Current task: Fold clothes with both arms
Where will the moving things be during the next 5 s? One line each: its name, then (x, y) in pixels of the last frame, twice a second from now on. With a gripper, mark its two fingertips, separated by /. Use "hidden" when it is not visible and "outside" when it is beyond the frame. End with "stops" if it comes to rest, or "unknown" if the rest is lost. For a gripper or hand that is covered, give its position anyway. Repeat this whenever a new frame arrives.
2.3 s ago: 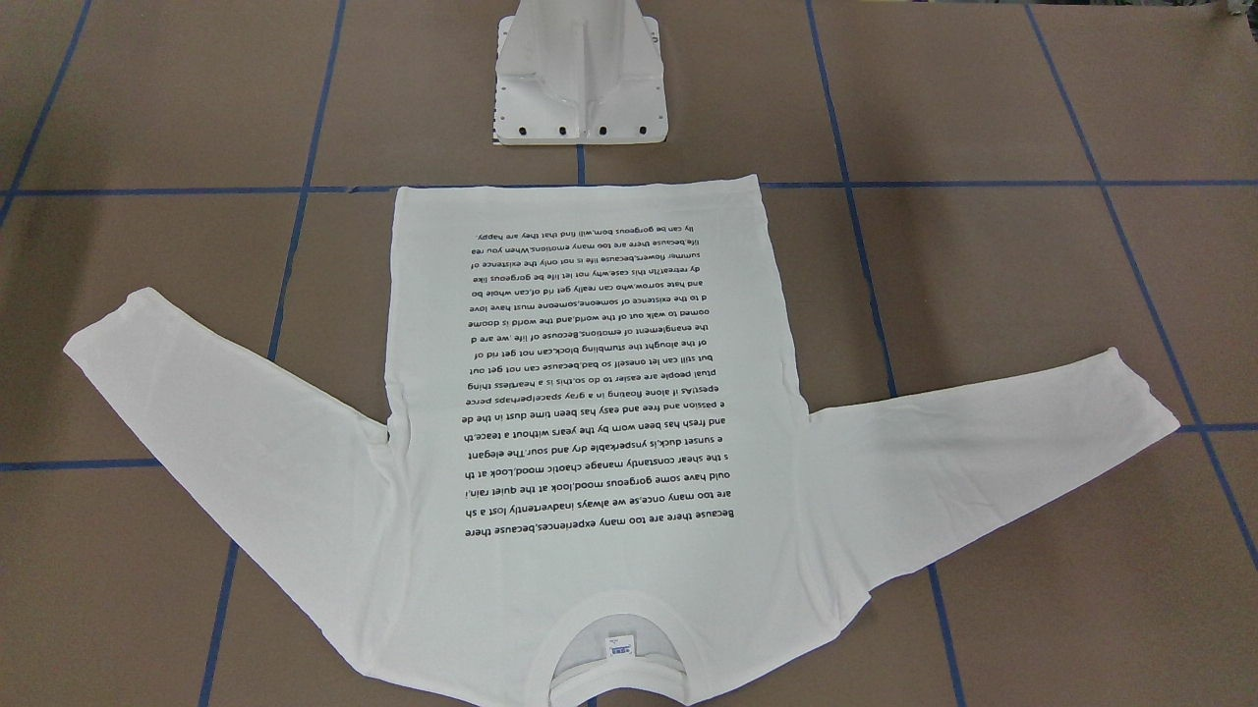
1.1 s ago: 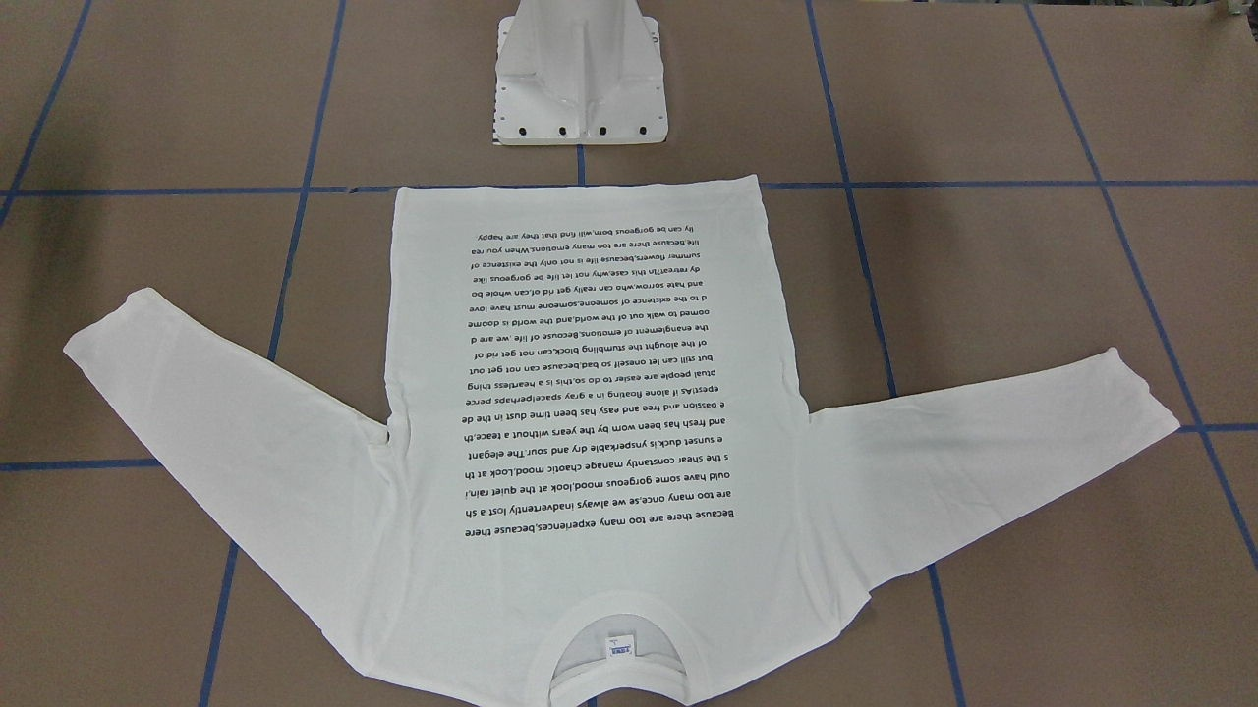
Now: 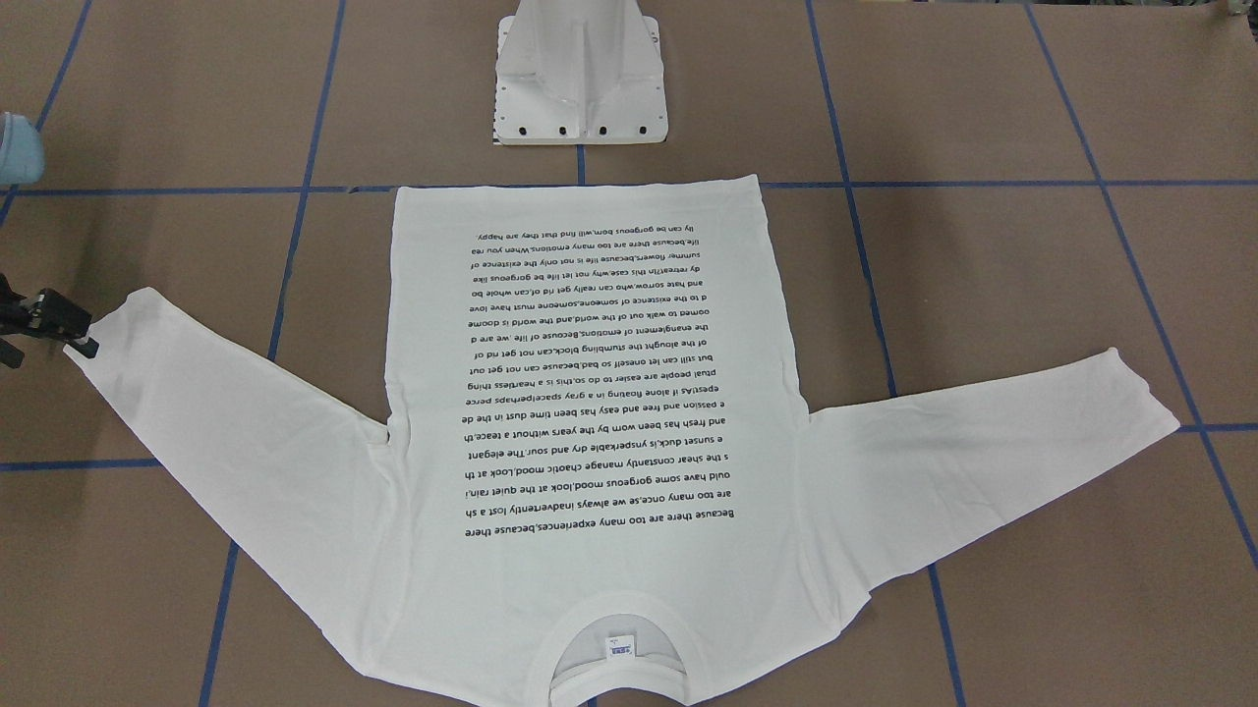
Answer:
white long-sleeved printed shirt: (609, 462) (609, 462) (609, 462) (609, 462) (609, 462) (609, 462) (613, 462) (621, 463) (629, 465) (638, 464) (649, 461)
robot's right gripper: (94, 354)/(25, 363) (138, 324)/(67, 330) (136, 327)/(65, 330) (130, 331)/(60, 333) (123, 335)/(72, 336) (112, 338)/(82, 339) (99, 341)/(97, 341) (148, 345)/(147, 345) (277, 383)/(276, 383) (429, 406)/(428, 406) (632, 365)/(631, 366)

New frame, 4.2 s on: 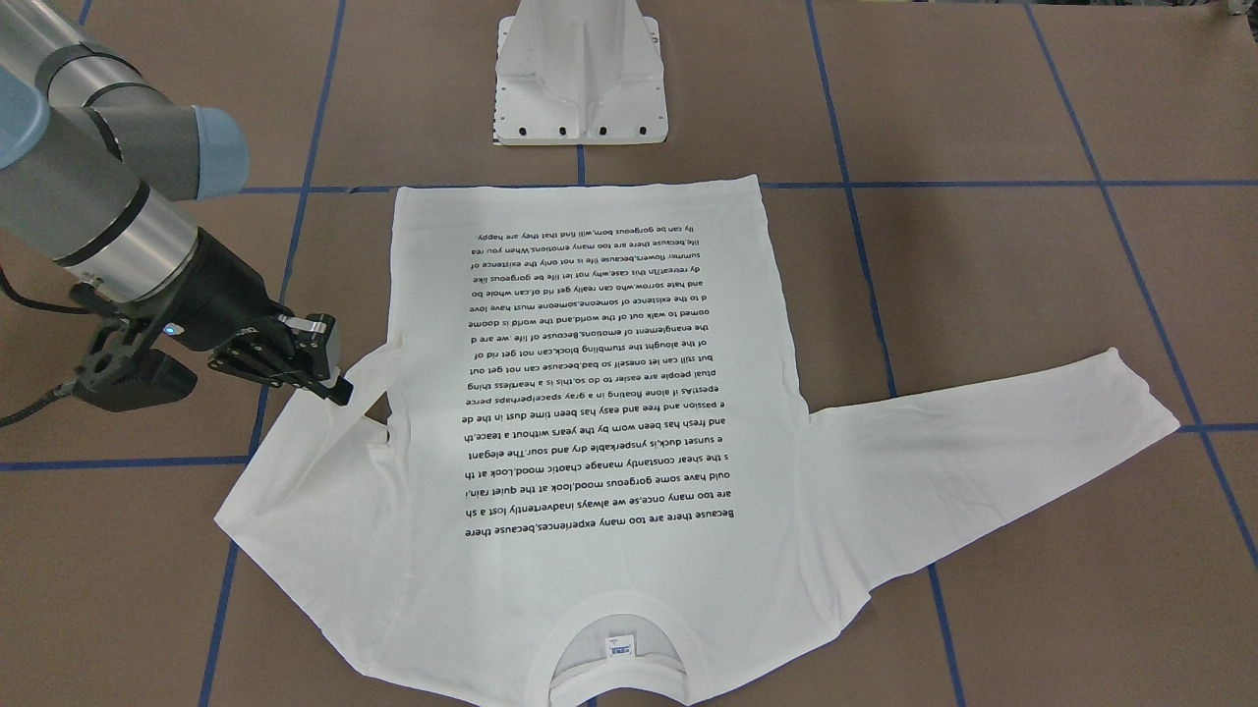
white long-sleeved printed shirt: (633, 465) (643, 463) (654, 460) (664, 458) stops
robot's left gripper: outside outside outside outside outside outside outside outside/(1253, 349) (1230, 360)/(1171, 363) (1182, 373)/(1124, 380) (1180, 388)/(1124, 396)
robot's right gripper: (352, 399)/(351, 399) (531, 400)/(530, 400) (685, 343)/(683, 344) (726, 386)/(725, 386) (755, 409)/(754, 410) (810, 407)/(772, 417) (830, 394)/(748, 413) (710, 410)/(624, 421) (489, 420)/(397, 433) (326, 417)/(227, 435) (306, 395)/(208, 415)

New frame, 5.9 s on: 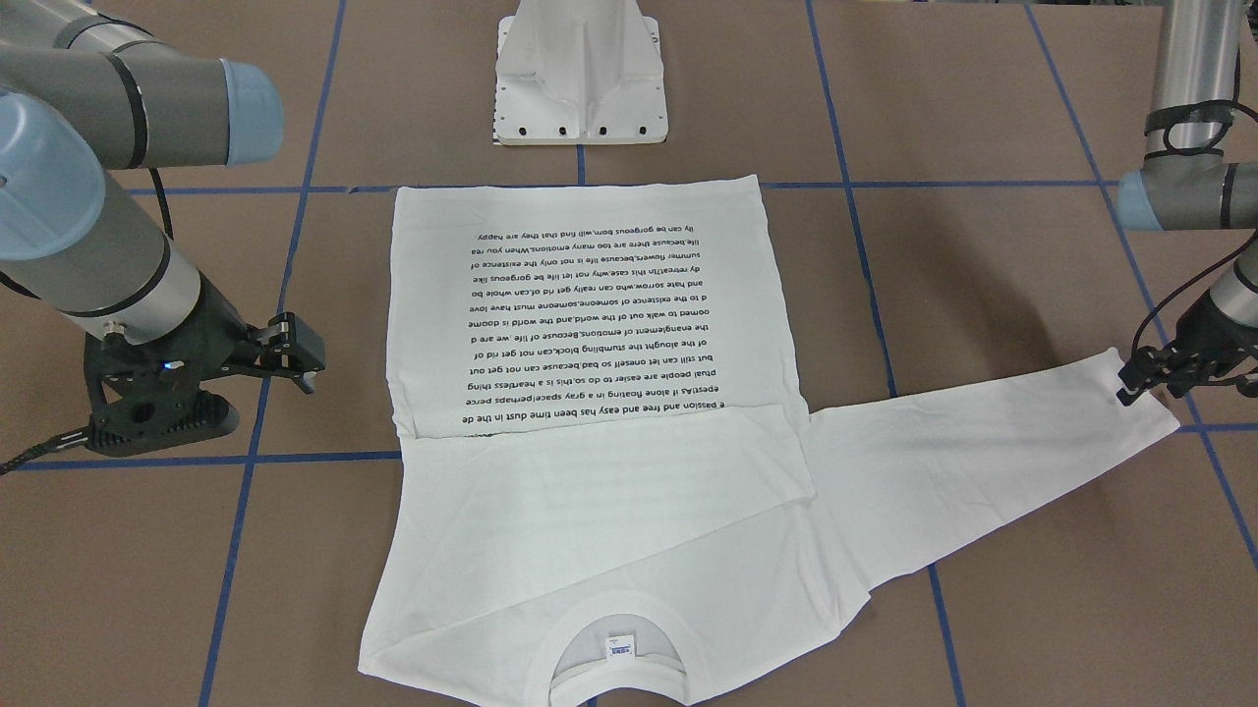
white long-sleeved printed shirt: (664, 458) (664, 458) (664, 458) (657, 458) (651, 459) (634, 459) (610, 458) (602, 457) stops
robot's left gripper: (1169, 394)/(1120, 400) (1154, 396)/(1122, 401) (1140, 399)/(1130, 401) (1116, 394)/(1114, 394) (1066, 397)/(1065, 397) (932, 415)/(931, 415) (683, 396)/(681, 396) (534, 333)/(531, 333) (505, 352)/(502, 352) (451, 354)/(449, 354) (455, 368)/(403, 369)
robot's right gripper: (308, 385)/(210, 406) (308, 385)/(211, 406) (308, 385)/(210, 405) (301, 387)/(203, 406) (250, 364)/(153, 382) (173, 334)/(78, 344) (117, 318)/(24, 325) (113, 318)/(20, 325) (116, 320)/(23, 326) (117, 320)/(25, 327) (129, 324)/(37, 333)

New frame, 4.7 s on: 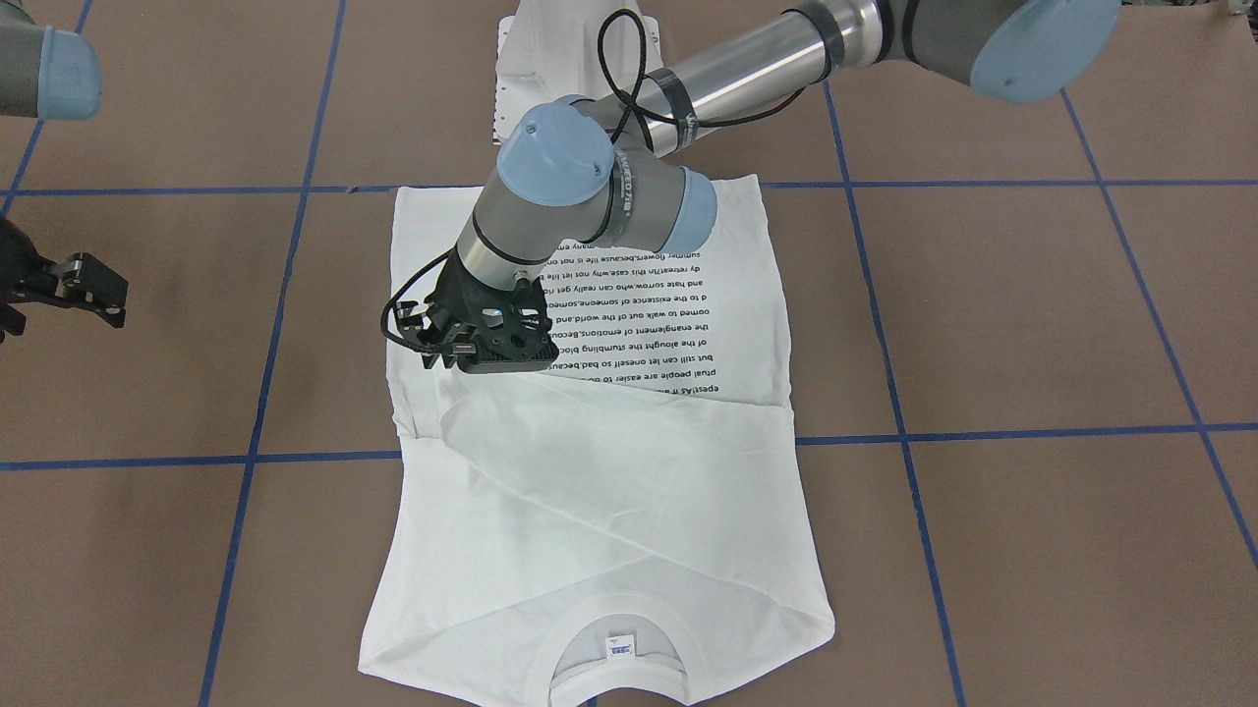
robot's left gripper: (440, 361)/(433, 361) (467, 370)/(399, 372) (569, 356)/(497, 358) (716, 269)/(645, 258) (769, 218)/(697, 203) (774, 216)/(701, 200) (774, 216)/(701, 200) (774, 215)/(701, 199) (774, 215)/(702, 199) (775, 216)/(703, 200) (807, 223)/(738, 214)
robot's right gripper: (120, 321)/(27, 328) (138, 323)/(47, 333) (251, 298)/(170, 303) (360, 245)/(291, 247) (394, 202)/(333, 205) (430, 194)/(370, 196) (453, 196)/(393, 195) (440, 200)/(381, 199) (426, 202)/(397, 201) (417, 198)/(414, 198) (425, 190)/(421, 190)

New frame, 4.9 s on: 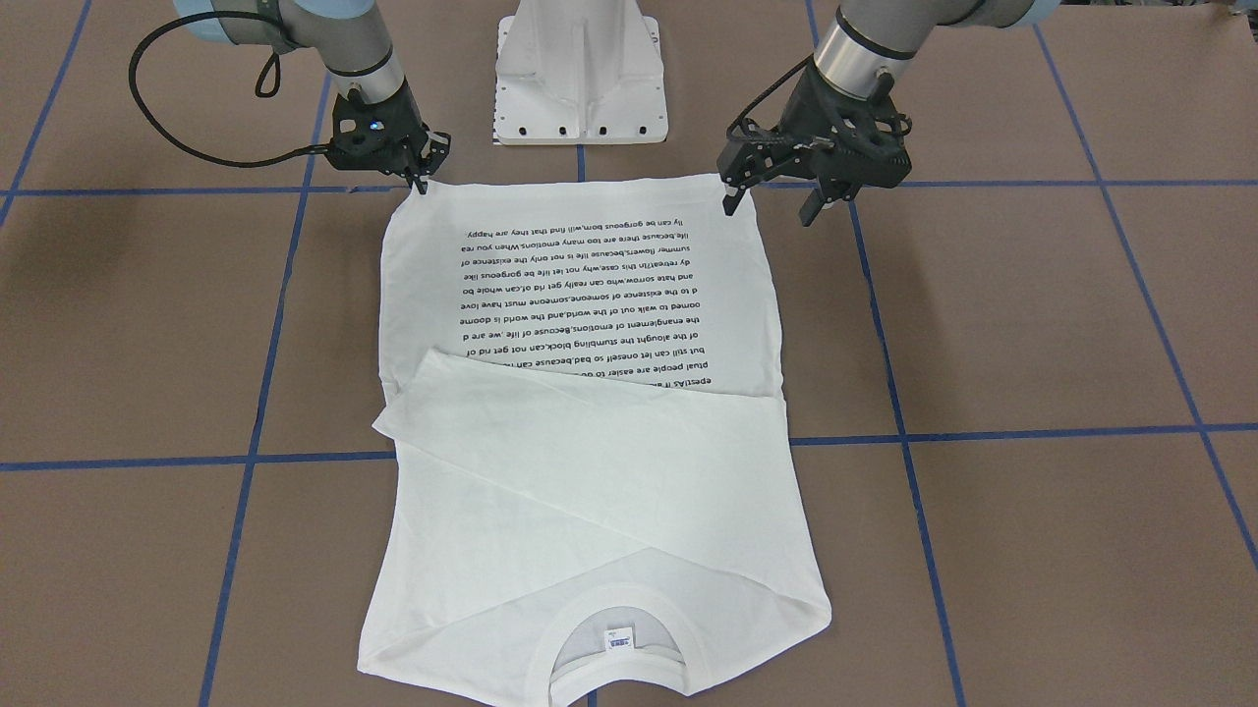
white long-sleeved printed shirt: (590, 450) (590, 450) (590, 450) (590, 450) (590, 450) (590, 450) (590, 450) (590, 450) (590, 448) (592, 427) (592, 398)
robot's left gripper: (797, 222)/(727, 211) (826, 211)/(768, 211) (780, 180)/(731, 191) (759, 186)/(716, 197) (759, 186)/(720, 197) (752, 176)/(714, 187) (749, 176)/(717, 186) (742, 179)/(721, 185) (726, 179)/(725, 179) (726, 151)/(724, 151) (738, 117)/(736, 117)
robot's right gripper: (423, 191)/(420, 191) (424, 193)/(421, 193) (424, 198)/(420, 198) (429, 198)/(425, 198) (429, 198)/(426, 198) (429, 198)/(426, 198) (429, 198)/(426, 198) (428, 199)/(425, 199) (427, 201)/(424, 201) (424, 190)/(421, 190) (397, 137)/(394, 137)

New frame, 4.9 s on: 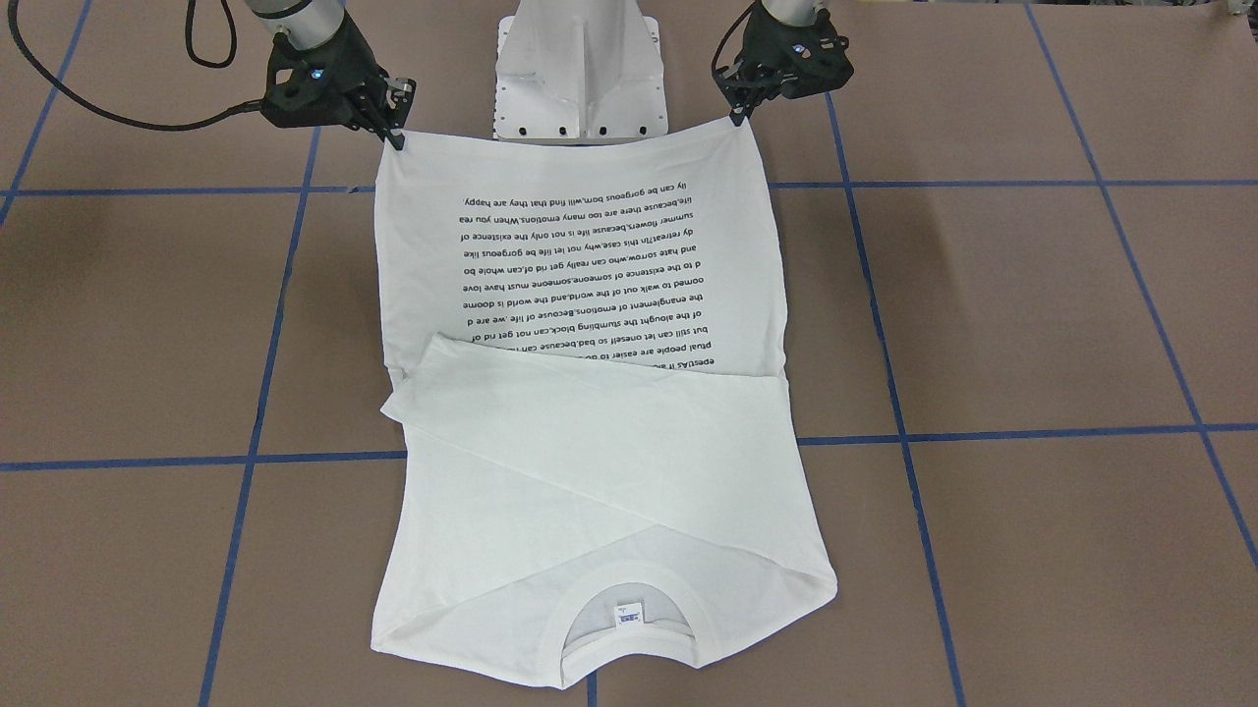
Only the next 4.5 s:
white long-sleeved printed shirt: (594, 409) (585, 333) (585, 336) (585, 347) (589, 374) (593, 405) stops
robot's left gripper: (735, 123)/(733, 124) (732, 60)/(730, 60) (725, 23)/(723, 23) (767, 78)/(765, 78) (781, 214)/(779, 215) (828, 326)/(826, 327) (829, 413)/(827, 413) (833, 440)/(831, 441) (825, 446)/(823, 447) (819, 446)/(816, 448)
robot's right gripper: (401, 147)/(398, 147) (381, 87)/(378, 88) (373, 55)/(370, 55) (379, 145)/(376, 145) (362, 274)/(359, 274) (383, 389)/(379, 389) (390, 465)/(386, 465) (385, 503)/(381, 502) (401, 502)/(397, 501) (413, 493)/(409, 493)

